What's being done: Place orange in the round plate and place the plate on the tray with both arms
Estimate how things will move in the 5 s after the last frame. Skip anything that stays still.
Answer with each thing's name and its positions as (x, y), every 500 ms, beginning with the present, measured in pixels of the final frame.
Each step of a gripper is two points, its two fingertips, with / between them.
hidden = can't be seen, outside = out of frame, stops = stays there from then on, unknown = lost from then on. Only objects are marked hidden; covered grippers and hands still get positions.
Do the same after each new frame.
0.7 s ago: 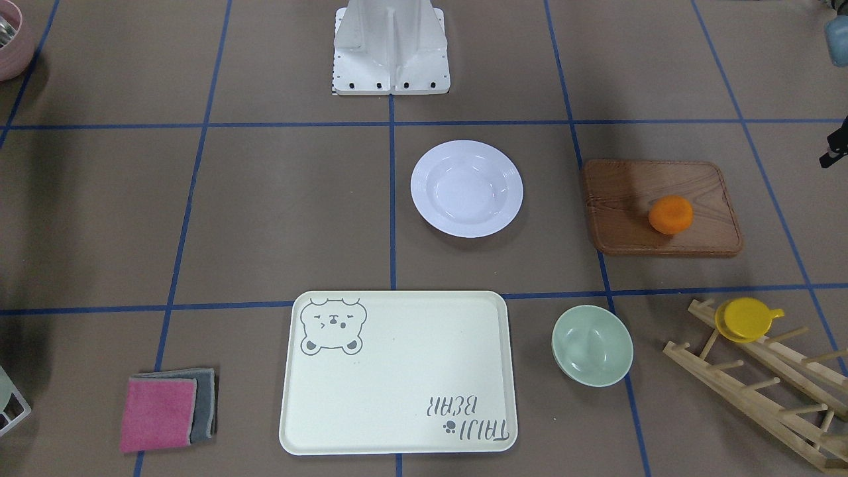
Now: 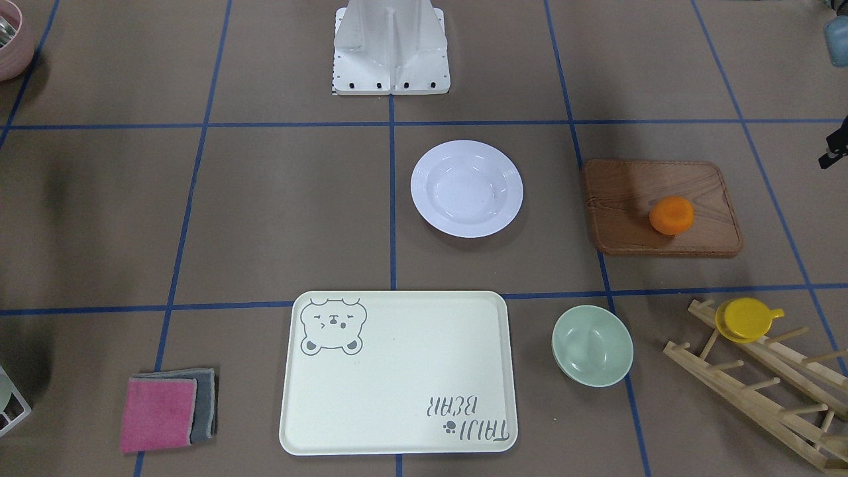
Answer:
orange: (670, 215) (670, 215) (670, 215) (670, 215) (670, 215) (670, 215) (670, 215) (631, 209) (569, 200) (507, 192) (473, 178)
robot's left gripper: outside/(823, 166) outside/(806, 174) (786, 188)/(745, 189) (733, 200)/(692, 204) (704, 203)/(663, 208) (693, 208)/(654, 214) (686, 214)/(648, 220) (654, 222)/(622, 229) (570, 203)/(536, 212) (514, 186)/(481, 195) (509, 187)/(470, 196)
robot's right gripper: (57, 209)/(2, 222) (252, 176)/(217, 192) (337, 140)/(311, 157) (378, 119)/(353, 139) (381, 116)/(357, 136) (382, 116)/(357, 136) (383, 115)/(359, 135) (387, 129)/(362, 150) (406, 172)/(379, 189) (408, 179)/(381, 194) (414, 171)/(387, 185)

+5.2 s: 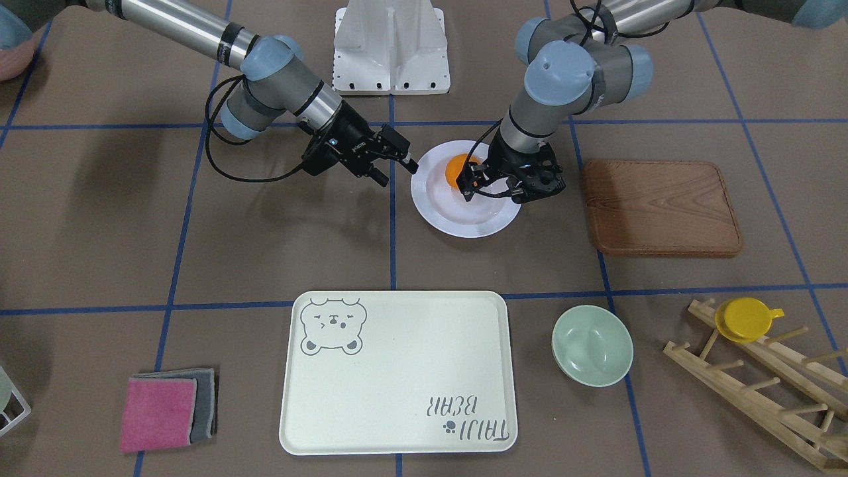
orange: (462, 172) (470, 170) (470, 175) (481, 179) (491, 184) (500, 207) (480, 259) (451, 318) (423, 377) (422, 383) (414, 379)
white round plate: (466, 188) (466, 188) (467, 188) (471, 189) (474, 189) (481, 196) (462, 243) (437, 300) (412, 358) (408, 365) (408, 366)
robot's left gripper: (510, 187)/(470, 197) (519, 192)/(478, 200) (528, 193)/(487, 200) (530, 193)/(489, 200) (554, 192)/(511, 197) (608, 195)/(564, 196) (654, 203)/(608, 201) (691, 213)/(643, 209) (698, 216)/(650, 212) stops
robot's right gripper: (415, 170)/(388, 183) (423, 167)/(396, 180) (437, 170)/(409, 182) (441, 172)/(418, 182) (437, 176)/(435, 177) (441, 179)/(440, 180) (430, 232)/(429, 232) (401, 296)/(401, 296) (382, 320)/(381, 320) (386, 323)/(375, 320) (377, 262)/(341, 260)

